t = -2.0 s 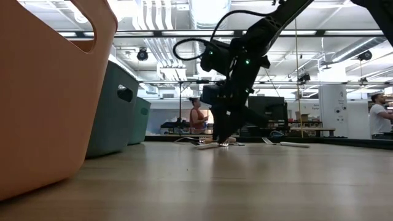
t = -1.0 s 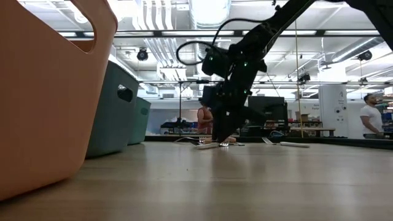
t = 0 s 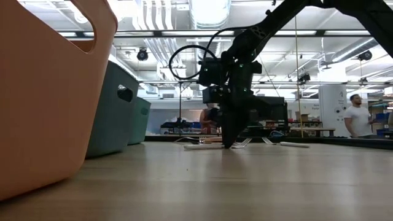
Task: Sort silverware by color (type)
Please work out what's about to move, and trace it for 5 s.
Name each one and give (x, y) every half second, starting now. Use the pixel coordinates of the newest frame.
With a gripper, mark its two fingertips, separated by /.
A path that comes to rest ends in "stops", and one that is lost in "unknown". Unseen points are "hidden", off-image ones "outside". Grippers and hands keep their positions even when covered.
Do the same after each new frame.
white-handled fork: (217, 146) (222, 146) (230, 147) (226, 147) (222, 147) (219, 147) stops
robot's left gripper: outside outside outside outside outside (141, 10)/(144, 5) (158, 25)/(160, 23) (184, 39)/(187, 37) (192, 45)/(194, 43) stops
robot's right gripper: (239, 174)/(239, 174) (245, 178)/(244, 178) (236, 132)/(236, 132) (233, 127)/(232, 127) (256, 123)/(251, 127) (263, 118)/(258, 121) (297, 125)/(290, 125) (275, 130)/(271, 128) (269, 146)/(265, 141) (263, 150)/(260, 144) (258, 143)/(255, 138)

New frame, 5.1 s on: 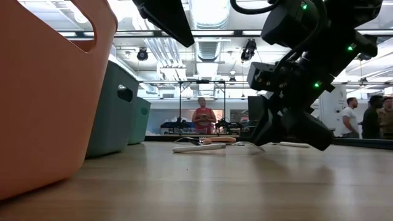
white-handled fork: (217, 147) (217, 147) (215, 146) (211, 146) (211, 136) (213, 121) (215, 105) (215, 102) (214, 101) (197, 72) (158, 4)
robot's left gripper: (191, 46)/(193, 45) (191, 46)/(193, 45) (191, 49)/(192, 48) (191, 49)/(194, 48) (198, 58)/(201, 56) (188, 74)/(198, 69) (186, 95)/(197, 90) (185, 99)/(193, 97) (188, 100)/(189, 100) (183, 92)/(184, 91) outside
robot's right gripper: (257, 142)/(255, 137) (254, 149)/(253, 144) (247, 146)/(246, 140) (245, 161)/(245, 159) (247, 153)/(247, 153) (257, 146)/(257, 145) (249, 116)/(249, 116) (248, 113)/(248, 113) (247, 112)/(247, 112) (260, 98)/(257, 99) (288, 90)/(285, 90)

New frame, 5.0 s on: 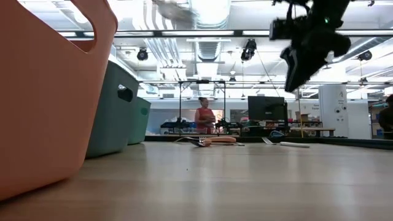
white-handled fork: (287, 144) (287, 144) (287, 144) (287, 144) (287, 144) (286, 144) (286, 144) (286, 144) (291, 141) (293, 134) (292, 140)
robot's left gripper: outside outside outside outside outside outside outside outside outside outside (144, 17)/(159, 14)
robot's right gripper: (288, 90)/(285, 90) (295, 109)/(294, 108) (289, 114)/(291, 113) (284, 137)/(288, 137) (278, 150)/(282, 150) (280, 158)/(281, 158) (277, 148)/(277, 148) (281, 159)/(281, 159) (281, 141)/(282, 141) (279, 121)/(279, 121) (279, 120)/(279, 120)

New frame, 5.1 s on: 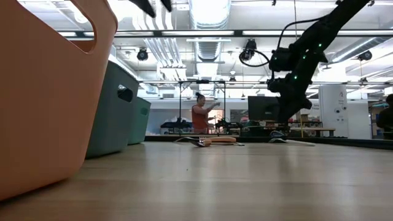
white-handled fork: (292, 142) (292, 142) (290, 142) (281, 142) (266, 139) (257, 126) (244, 99) (239, 81) (238, 68) (238, 63) (239, 61)
robot's left gripper: (153, 17)/(168, 12) (186, 28)/(199, 24) (192, 35)/(204, 31) (213, 69)/(223, 62) (217, 98)/(227, 89) (254, 109)/(264, 100) (244, 89)/(253, 78) (232, 78)/(239, 67) (234, 73)/(241, 61) (240, 64)/(244, 58) (241, 63)/(243, 59)
robot's right gripper: (279, 123)/(280, 123) (290, 137)/(294, 137) (285, 151)/(288, 151) (271, 151)/(271, 151) (257, 143)/(257, 143) (250, 135)/(251, 135) (234, 97)/(234, 97) (229, 79)/(229, 80) (227, 65)/(227, 65) (225, 60)/(225, 60) (223, 57)/(223, 57)

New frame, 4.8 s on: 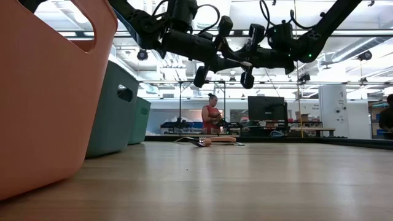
white-handled fork: (239, 62) (238, 60) (233, 59) (227, 59) (223, 59) hidden hidden hidden hidden hidden hidden
robot's left gripper: (241, 63)/(242, 61) (241, 63)/(245, 54) (241, 62)/(245, 56) (240, 60)/(241, 59) (210, 50)/(211, 49) outside outside outside outside outside outside
robot's right gripper: (223, 57)/(223, 57) (223, 57)/(223, 57) (220, 55)/(220, 55) (219, 45)/(218, 46) (233, 34)/(231, 42) (239, 49)/(238, 55) (235, 62)/(235, 68) (231, 69)/(232, 75) (244, 100)/(247, 103) (241, 110)/(242, 111) (225, 123)/(226, 123)

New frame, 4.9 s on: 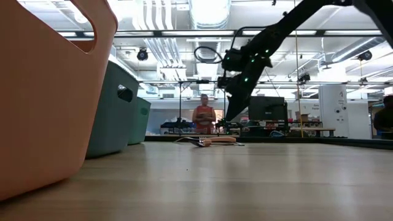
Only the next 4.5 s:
orange-handled fork: (208, 139) (208, 139) (208, 139) (208, 139) (208, 139) (186, 107) (165, 75) (147, 47) (147, 36) (146, 36)
robot's left gripper: outside outside outside outside outside outside outside outside (100, 18)/(105, 15) (130, 16)/(135, 12)
robot's right gripper: (227, 120)/(228, 120) (223, 132)/(224, 133) (227, 135)/(228, 135) (225, 138)/(226, 137) (229, 150)/(229, 149) (213, 114)/(214, 115) (167, 62)/(168, 64) (151, 55)/(152, 58) (151, 46)/(152, 49) (149, 45)/(150, 48)

